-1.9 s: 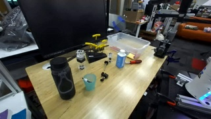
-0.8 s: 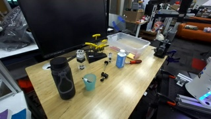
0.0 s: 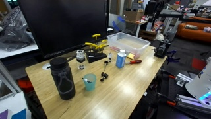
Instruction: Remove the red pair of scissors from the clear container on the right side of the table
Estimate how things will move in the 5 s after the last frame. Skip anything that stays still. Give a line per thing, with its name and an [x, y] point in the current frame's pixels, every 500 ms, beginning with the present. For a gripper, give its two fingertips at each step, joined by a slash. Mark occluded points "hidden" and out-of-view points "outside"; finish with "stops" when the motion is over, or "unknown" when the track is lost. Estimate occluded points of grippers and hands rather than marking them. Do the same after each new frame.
gripper: [156, 19]/[150, 22] [154, 18]/[148, 22] [152, 20]/[145, 23] [144, 29]/[134, 30] [143, 30]/[133, 32] [142, 32]/[132, 32] [140, 38]/[129, 37] [139, 38]/[128, 37] [137, 39]/[127, 36] [135, 43]/[128, 39] [135, 43]/[128, 39]

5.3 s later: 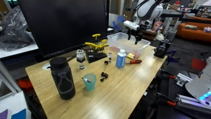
gripper: [135, 44]/[129, 40] [135, 47]/[131, 43] [136, 50]/[133, 45] [137, 52]/[134, 48] [136, 54]/[134, 49] [135, 55]/[134, 51] [135, 55]/[133, 50] stops

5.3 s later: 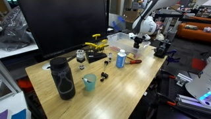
red-handled scissors: [131, 54] [131, 54] [131, 54] [131, 54] [131, 54] [131, 54] [131, 53] [130, 49] [128, 45] [125, 40] [122, 35]
gripper: [134, 54]/[133, 50] [135, 54]/[134, 50] [135, 55]/[134, 51] [135, 55]/[134, 51] [134, 55]/[134, 52] [134, 54]/[134, 53] [134, 54]/[133, 52] [132, 50]/[131, 48] [130, 46]/[130, 44] [129, 42]/[129, 39] [125, 36]/[125, 33]

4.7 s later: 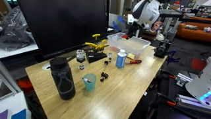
red-handled scissors: [123, 37] [120, 34] [119, 40] [118, 44] [117, 48] [117, 49] [117, 54] [119, 65] [122, 71] [121, 75] [119, 78]
gripper: [127, 39]/[127, 36] [124, 36]/[124, 33] [123, 42]/[121, 39] [123, 47]/[119, 43] [122, 49]/[117, 46] [122, 49]/[116, 47] [121, 54]/[115, 51] [124, 64]/[117, 63] [127, 70]/[120, 70] [126, 72]/[119, 72] [125, 72]/[117, 72]

